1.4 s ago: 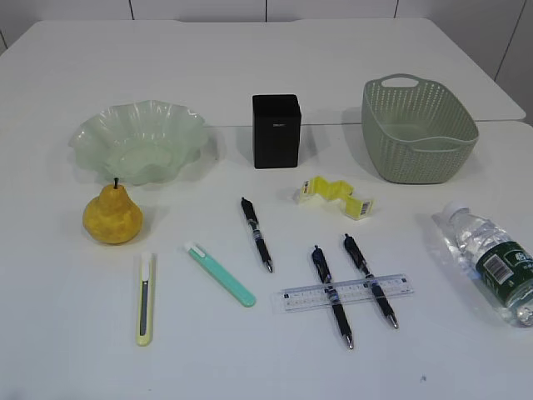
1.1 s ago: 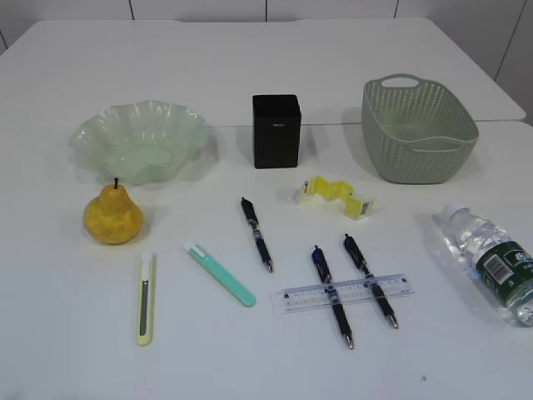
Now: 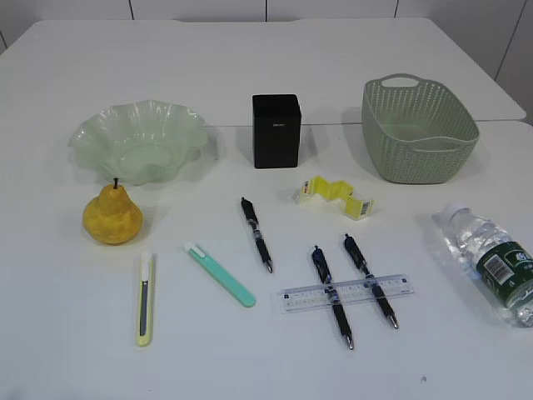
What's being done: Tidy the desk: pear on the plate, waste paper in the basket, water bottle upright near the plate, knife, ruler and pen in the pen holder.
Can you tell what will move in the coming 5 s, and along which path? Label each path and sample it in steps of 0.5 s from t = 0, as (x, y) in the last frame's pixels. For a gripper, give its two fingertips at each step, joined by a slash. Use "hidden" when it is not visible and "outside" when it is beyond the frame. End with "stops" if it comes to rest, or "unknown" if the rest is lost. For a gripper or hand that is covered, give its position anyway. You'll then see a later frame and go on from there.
robot's left gripper: outside outside outside outside/(31, 101) (76, 140)/(120, 146) (96, 192)/(138, 194) (90, 193)/(131, 194) (88, 196)/(129, 197) (100, 202)/(140, 205) (109, 201)/(133, 203) (111, 202)/(130, 203)
robot's right gripper: outside (499, 140)/outside outside outside outside stops

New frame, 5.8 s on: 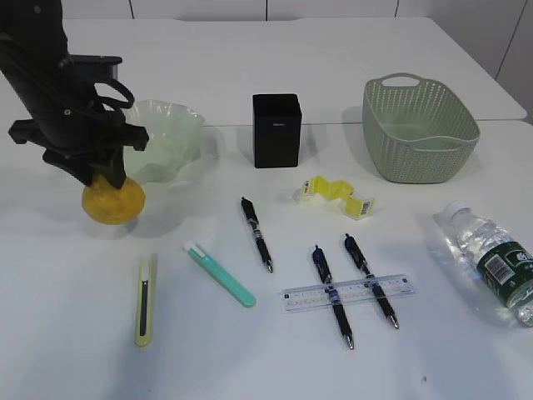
yellow pear: (113, 197) (126, 143) (134, 100) (122, 116) (134, 144) (134, 150) stops
robot's left gripper: (98, 182)/(118, 183) (106, 87)/(125, 89) (123, 85)/(140, 86) (109, 103)/(126, 104) (123, 134)/(139, 134) (120, 137)/(144, 136) (108, 111)/(141, 109) (61, 82)/(97, 84) (19, 120)/(59, 122) outside/(35, 177) outside/(16, 159)
robot's right gripper: outside outside outside outside outside outside outside outside outside (498, 112)/outside (384, 116)/(429, 111)

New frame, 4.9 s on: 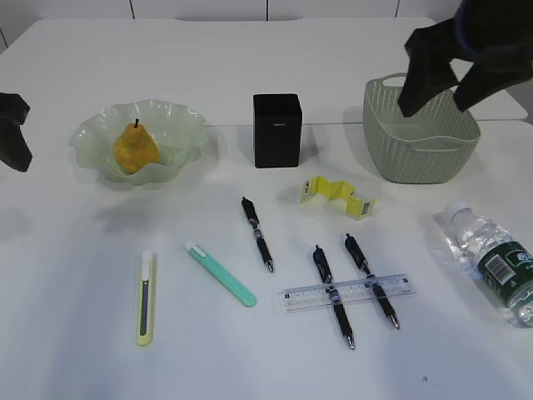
crumpled yellow paper strip: (336, 195) (336, 195) (336, 195) (336, 195) (336, 195) (335, 195) (335, 196) (335, 197) (335, 198) (344, 140) (423, 95)
robot's left gripper: outside/(21, 163) outside/(4, 150) outside/(2, 155) outside/(1, 155) outside/(1, 155) outside/(1, 155) outside/(0, 155) outside/(0, 155) outside/(0, 155) outside/(2, 151) outside/(2, 150)
robot's right gripper: (403, 110)/(450, 105) (355, 138)/(395, 133) (341, 166)/(375, 162) (334, 177)/(367, 173) (331, 190)/(364, 185) (335, 187)/(359, 184) (336, 192)/(356, 190) (341, 197)/(348, 196) (346, 200)/(347, 200) (355, 147)/(355, 147) (443, 103)/(443, 103)

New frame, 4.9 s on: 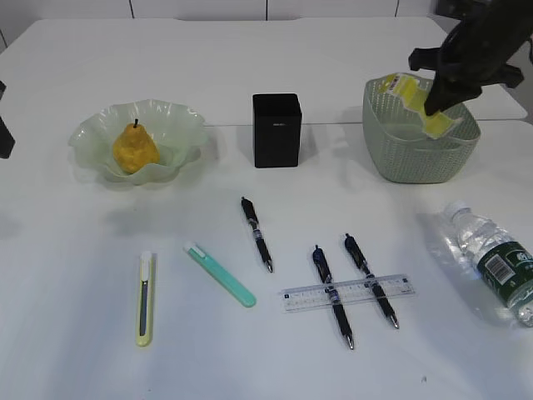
crumpled yellow paper strip: (420, 104) (432, 70) (429, 94) (426, 117) (423, 135) stops
robot's right gripper: (431, 110)/(431, 110) (443, 75)/(443, 75) (425, 86)/(449, 90) (422, 95)/(451, 101) (441, 71)/(473, 77) (491, 119)/(530, 121) (509, 197)/outside (480, 219)/(521, 207) (467, 222)/(509, 208) (462, 245)/(502, 231) (466, 252)/(493, 243)

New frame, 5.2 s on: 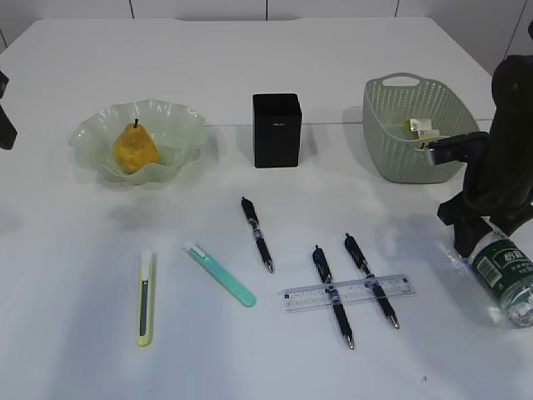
clear water bottle with green label: (496, 263) (494, 255) (491, 201) (444, 154) (394, 110) (342, 68) (291, 27) stops
robot's left gripper: outside/(5, 141) outside/(5, 141) outside/(5, 141) outside/(5, 141) outside/(5, 141) outside/(6, 140) outside/(6, 140) outside outside/(21, 96) (15, 109)/(48, 107) (101, 66)/(125, 69)
robot's right gripper: (466, 250)/(492, 242) (464, 240)/(490, 232) (457, 184)/(485, 180) (433, 149)/(459, 147) (363, 53)/(378, 51) outside outside stops

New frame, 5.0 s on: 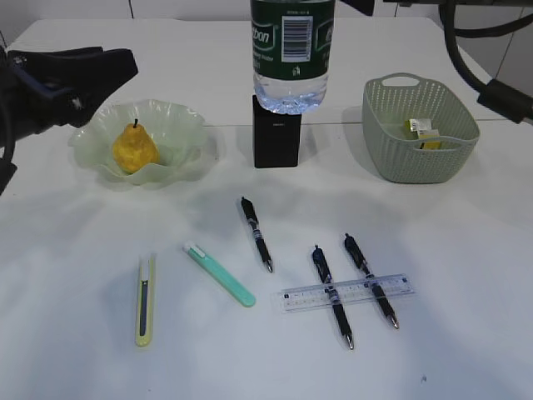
clear water bottle with green label: (292, 25) (292, 25) (292, 25) (291, 26) (290, 27) (289, 28) (290, 28) (290, 28) (280, 26) (255, 20) (241, 16)
robot's left gripper: (105, 63)/(128, 66) (172, 31)/(203, 49) (201, 27)/(237, 45) (228, 14)/(269, 33) (267, 12)/(304, 28) (296, 11)/(331, 23) (306, 26)/(333, 36) (310, 28)/(329, 37) (310, 28)/(329, 37) (289, 25)/(306, 35) outside/(246, 2)

